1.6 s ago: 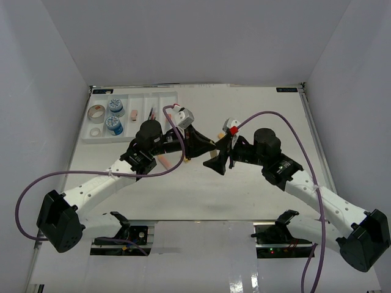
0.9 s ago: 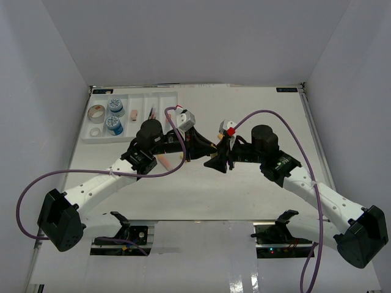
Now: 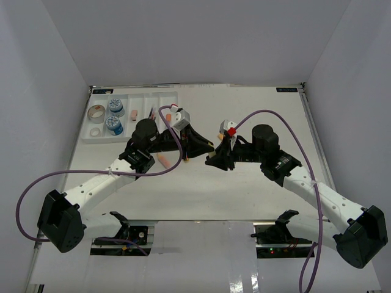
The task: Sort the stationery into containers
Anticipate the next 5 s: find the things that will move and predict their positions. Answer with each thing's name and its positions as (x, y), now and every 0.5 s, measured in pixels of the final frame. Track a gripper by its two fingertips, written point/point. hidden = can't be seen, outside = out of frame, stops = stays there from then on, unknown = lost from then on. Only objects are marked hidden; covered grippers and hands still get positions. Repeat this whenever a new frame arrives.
yellow highlighter: (212, 151) (212, 152) (213, 153) (219, 152) (225, 153) (226, 156) (226, 158) (226, 158) (226, 158) (219, 155) (204, 147)
robot's left gripper: (214, 146)/(214, 148) (214, 149)/(214, 151) (214, 149)/(214, 152) (202, 139)/(210, 153) (175, 147)/(193, 142) (176, 157)/(190, 150) (175, 160)/(186, 154) (178, 160)/(187, 155) (180, 158)/(185, 156) (182, 133)/(187, 131) (174, 123)/(179, 122)
robot's right gripper: (205, 162)/(206, 157) (204, 163)/(205, 158) (204, 163)/(204, 160) (211, 161)/(213, 158) (217, 159)/(219, 157) (218, 163)/(220, 161) (218, 165)/(220, 163) (218, 165)/(220, 163) (218, 165)/(220, 163) (209, 168)/(211, 166) (190, 156)/(192, 154)

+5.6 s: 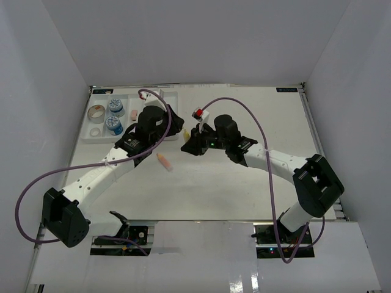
yellow highlighter: (188, 138) (185, 139) (185, 136) (185, 136) (186, 135) (187, 134) (188, 133) (189, 131) (191, 130) stops
robot's left gripper: (177, 121)/(182, 120) (179, 118)/(184, 118) (180, 119)/(185, 118) (180, 119)/(184, 118) (181, 118)/(185, 118) (181, 118)/(186, 118) (183, 119)/(188, 119) (184, 118)/(189, 118) (188, 118)/(192, 118) stops
robot's right gripper: (181, 148)/(182, 147) (179, 149)/(180, 147) (178, 146)/(179, 144) (178, 146)/(180, 144) (179, 145)/(181, 143) (181, 143)/(182, 142) (181, 143)/(182, 141) (182, 141)/(184, 139) (184, 139)/(186, 137) stops

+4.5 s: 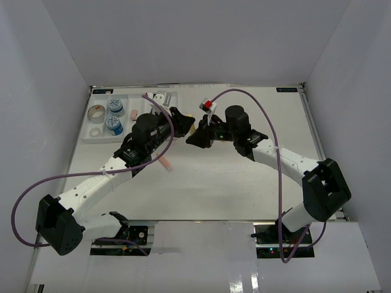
yellow highlighter: (192, 129) (192, 129) (195, 123) (200, 123) (203, 129) (205, 132) (206, 133) stops
yellow cap: (191, 119) (190, 119) (194, 112) (198, 113) (201, 119) hidden hidden hidden hidden hidden hidden
robot's left gripper: (190, 118)/(194, 119) (189, 118)/(194, 119) (189, 120)/(198, 122) (181, 123)/(197, 127) (190, 112)/(203, 124) (201, 110)/(212, 122) (208, 115)/(215, 124) (212, 119)/(216, 125) (215, 121)/(217, 125) (216, 125)/(218, 128) (216, 121)/(218, 125)
robot's right gripper: (186, 140)/(187, 138) (186, 139)/(187, 137) (187, 131)/(188, 128) (191, 131)/(192, 128) (195, 139)/(195, 136) (196, 143)/(196, 140) (197, 144)/(197, 141) (197, 145)/(197, 142) stops

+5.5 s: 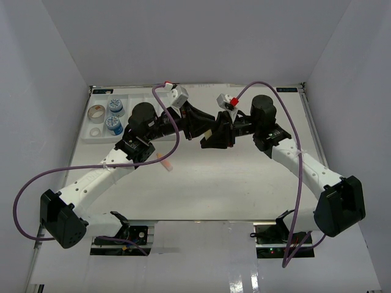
yellow highlighter: (208, 132) (207, 130) (207, 128) (208, 128) (213, 136) (213, 151) (210, 154) (183, 129) (170, 121) (175, 125) (175, 125)
yellow cap: hidden hidden hidden hidden hidden hidden hidden hidden (167, 110) (175, 118) (175, 118)
robot's left gripper: (216, 121)/(218, 125) (215, 120)/(217, 123) (215, 117)/(217, 121) (216, 118)/(218, 121) (220, 125)/(221, 129) (220, 138)/(221, 142) (217, 140)/(219, 143) (185, 113)/(188, 114) (167, 104)/(170, 104) (162, 109)/(177, 107) (145, 96)/(163, 93)
robot's right gripper: (201, 144)/(200, 141) (200, 142)/(199, 139) (200, 138)/(199, 135) (201, 138)/(200, 135) (205, 147)/(204, 144) (207, 153)/(206, 148) (210, 163)/(209, 148) (214, 164)/(222, 151) (217, 165)/(226, 153) (217, 164)/(227, 153) (206, 172)/(216, 159)

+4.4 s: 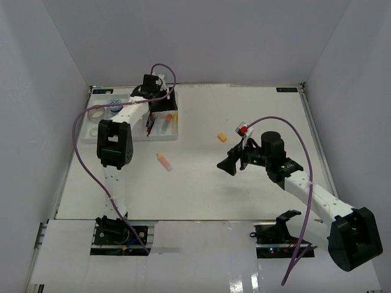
uncapped orange highlighter: (164, 162) (164, 162) (164, 162) (164, 162) (164, 162) (178, 164) (191, 143) (194, 137) (196, 131) stops
robot's left gripper: (162, 110)/(176, 108) (148, 93)/(166, 90) (132, 142)/(150, 138) (124, 142)/(143, 136) (125, 142)/(144, 136) (132, 141)/(150, 137) (156, 140)/(169, 137) (182, 136)/(193, 135) (192, 133)/(204, 133) (199, 133)/(207, 133) (203, 133)/(205, 133)
robot's right gripper: (217, 164)/(227, 153) (209, 171)/(219, 159) (177, 170)/(187, 155) (164, 171)/(174, 157) (167, 166)/(173, 159) (184, 171)/(187, 168) (193, 152)/(197, 149) (195, 141)/(200, 139) stops

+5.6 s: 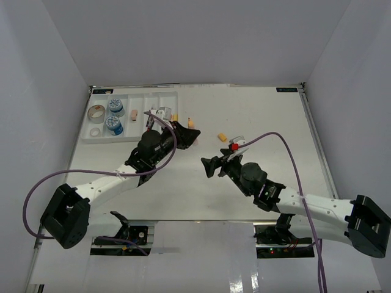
uncapped orange highlighter: (193, 131) (179, 123) (178, 139) (178, 140) (178, 140) (177, 136) (175, 134) (173, 133) stops
orange cap: (222, 137) (222, 137) (222, 137) (222, 137) (223, 138) hidden (181, 114) (180, 113) (177, 113) (174, 114) (173, 116)
robot's left gripper: (196, 130)/(198, 130) (183, 125)/(185, 127) (183, 141)/(184, 143) (182, 142)/(183, 144) (181, 142)/(183, 144) (180, 139)/(182, 141) (178, 137)/(180, 138) stops
robot's right gripper: (202, 157)/(220, 149) (218, 135)/(236, 129) (213, 139)/(229, 131) (215, 139)/(225, 133) (219, 137)/(223, 135) (213, 129)/(217, 127) (184, 112)/(190, 110) (176, 111)/(182, 109) (173, 112)/(179, 110) (170, 111)/(176, 109) (168, 117)/(174, 115)

